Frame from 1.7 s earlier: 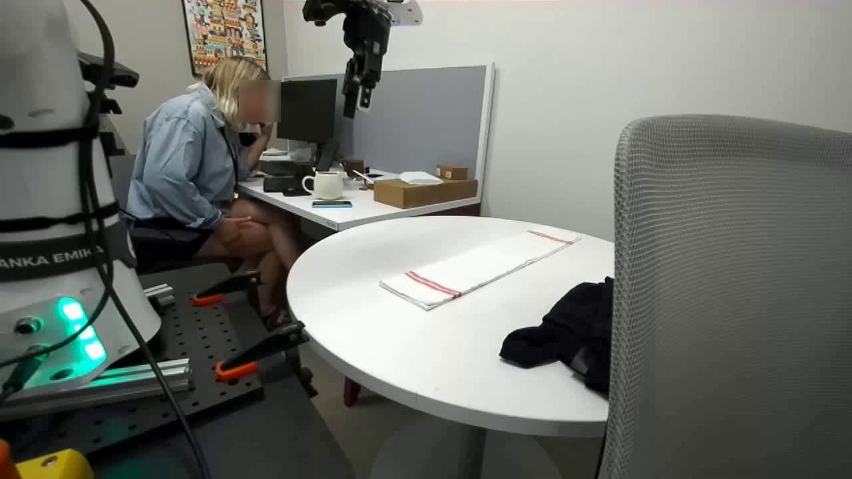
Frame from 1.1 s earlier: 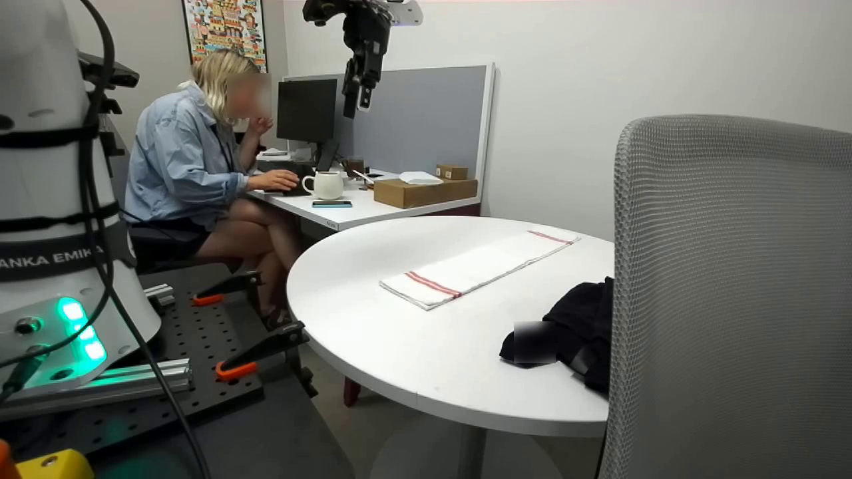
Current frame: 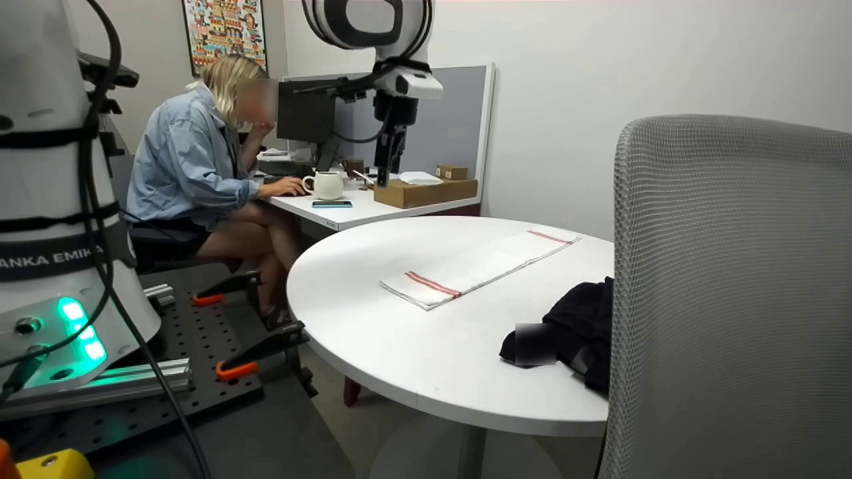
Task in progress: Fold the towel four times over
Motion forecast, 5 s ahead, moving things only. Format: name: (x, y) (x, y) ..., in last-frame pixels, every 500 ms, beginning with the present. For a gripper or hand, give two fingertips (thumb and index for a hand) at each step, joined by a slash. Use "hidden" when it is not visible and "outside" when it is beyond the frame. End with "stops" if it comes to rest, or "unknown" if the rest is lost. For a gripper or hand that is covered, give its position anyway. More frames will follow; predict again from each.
human hand on the left: (293, 190)/(306, 190) (294, 190)/(307, 190) (293, 190)/(306, 189) (294, 190)/(307, 189) (294, 189)/(307, 188) (293, 189)/(307, 188) (293, 189)/(306, 188) (293, 189)/(306, 188) (293, 190)/(306, 189) (292, 190)/(305, 190) (272, 181)/(282, 185)
gripper: (384, 188)/(394, 174) (398, 211)/(420, 191) (401, 237)/(434, 216) (371, 235)/(408, 221) (371, 256)/(409, 243) (368, 278)/(407, 268) (381, 270)/(418, 258) (385, 271)/(422, 260) (393, 284)/(431, 273) stops

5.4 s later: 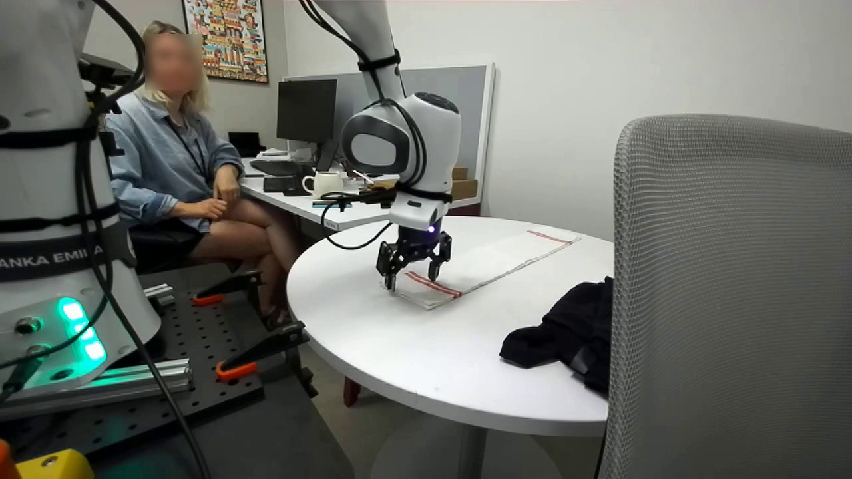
white towel with red stripes: (481, 265) (481, 265) (481, 265) (482, 265) (483, 261) (482, 249) (465, 229) (441, 199) (426, 170) (416, 149) (433, 154)
human hand on the left: (220, 202)/(224, 213) (205, 227)/(209, 241) (169, 239)/(171, 255) (142, 243)/(146, 258) outside outside outside outside outside outside outside
human hand on the right: (221, 194)/(228, 204) (227, 229)/(241, 238) (207, 235)/(220, 243) (169, 240)/(180, 248) (144, 243)/(156, 250) outside outside outside outside outside outside
gripper: (393, 290)/(430, 280) (391, 292)/(429, 284) (387, 294)/(426, 286) (398, 296)/(419, 292) (407, 294)/(410, 294) (417, 246)/(417, 246) (417, 174)/(417, 174) (417, 120)/(417, 120) (404, 77)/(404, 77) (402, 49)/(402, 49) (445, 53)/(445, 53)

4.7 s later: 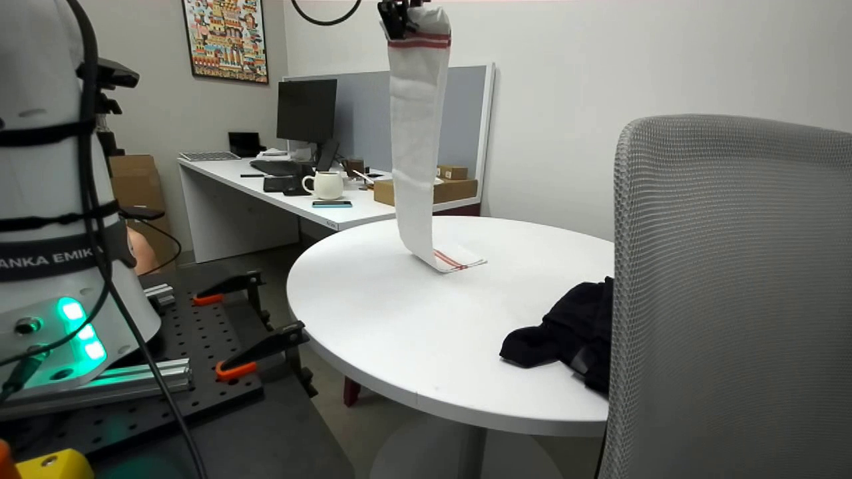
white towel with red stripes: (422, 144) (443, 163) (461, 180) (469, 192) (479, 204) (477, 216) (467, 224) (456, 219) (447, 218) stops
gripper: (420, 41)/(420, 41) (458, 73)/(458, 73) (479, 99)/(479, 99) (494, 121)/(494, 121) (503, 136)/(503, 136) (489, 158)/(489, 158) (473, 173)/(473, 173) (453, 169)/(453, 169) (439, 172)/(439, 172) (431, 187)/(431, 187) (428, 186)/(428, 186)

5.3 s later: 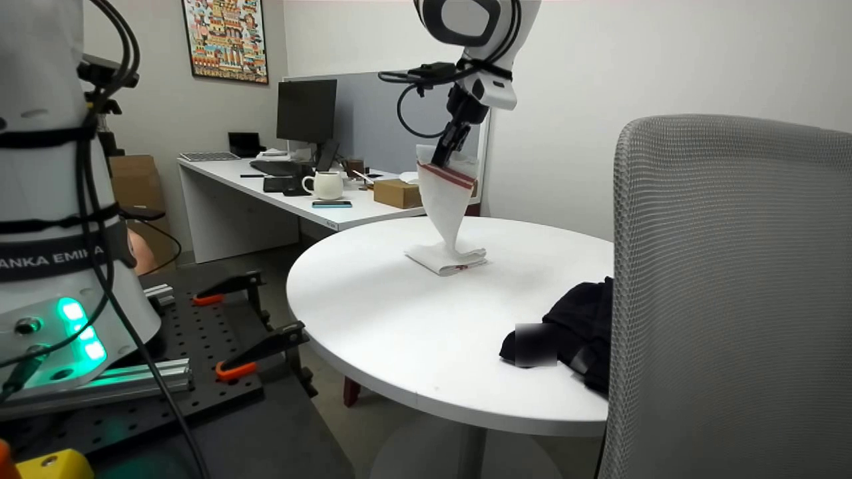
white towel with red stripes: (447, 213) (451, 209) (443, 213) (432, 227) (437, 220) (444, 211) (440, 219) (435, 226) (438, 229) (440, 233) (440, 238)
gripper: (440, 173)/(440, 173) (448, 165)/(448, 165) (434, 176)/(434, 176) (409, 200)/(409, 200) (427, 186)/(427, 186) (434, 172)/(434, 172) (424, 180)/(424, 180) (427, 205)/(427, 205) (436, 206)/(436, 206) (443, 208)/(443, 208) (446, 220)/(446, 220)

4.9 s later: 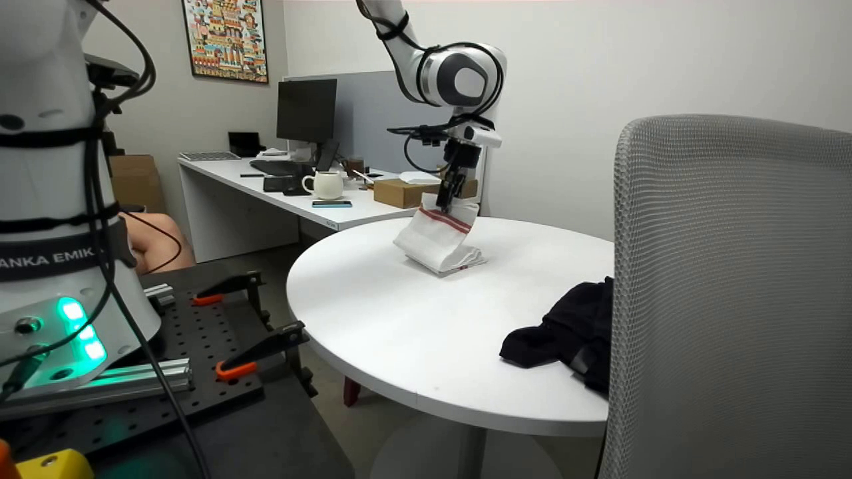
human hand on the left: outside outside outside outside outside outside (203, 190)/(217, 190) (233, 185)/(248, 180) (241, 189)/(256, 185) stops
human hand on the right: outside (136, 246)/(149, 243) outside outside outside (205, 194)/(218, 181) (230, 187)/(244, 175) stops
gripper: (445, 219)/(445, 219) (452, 221)/(452, 221) (459, 221)/(459, 221) (460, 232)/(460, 232) (466, 242)/(466, 242) (443, 229)/(443, 229) (437, 223)/(437, 223) (457, 212)/(457, 212) (467, 218)/(467, 218) (473, 234)/(473, 234) (451, 240)/(451, 240)

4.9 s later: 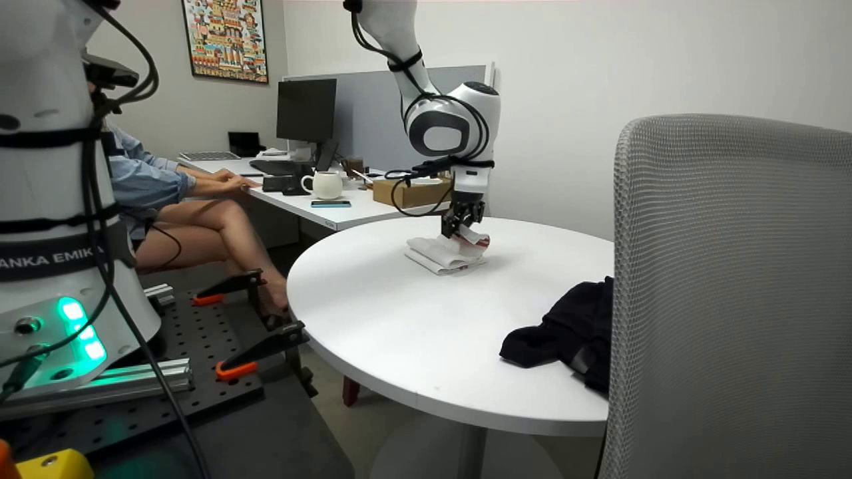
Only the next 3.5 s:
human hand on the left: (245, 189)/(260, 185) (243, 190)/(258, 185) (233, 192)/(247, 190) (166, 212)/(177, 224) (161, 214)/(172, 227) (157, 216)/(169, 230) (171, 211)/(182, 223) (251, 191)/(264, 194)
human hand on the right: (230, 181)/(244, 177) (219, 175)/(229, 172) (157, 117)/(148, 121) (166, 117)/(158, 120) (161, 117)/(153, 120) (158, 117)/(149, 120) (174, 122)/(167, 128) (251, 156)/(259, 156)
gripper: (459, 240)/(459, 240) (444, 239)/(444, 239) (440, 243)/(440, 243) (427, 254)/(428, 253) (425, 258)/(440, 250) (422, 251)/(445, 238) (410, 234)/(428, 224) (436, 199)/(444, 193)

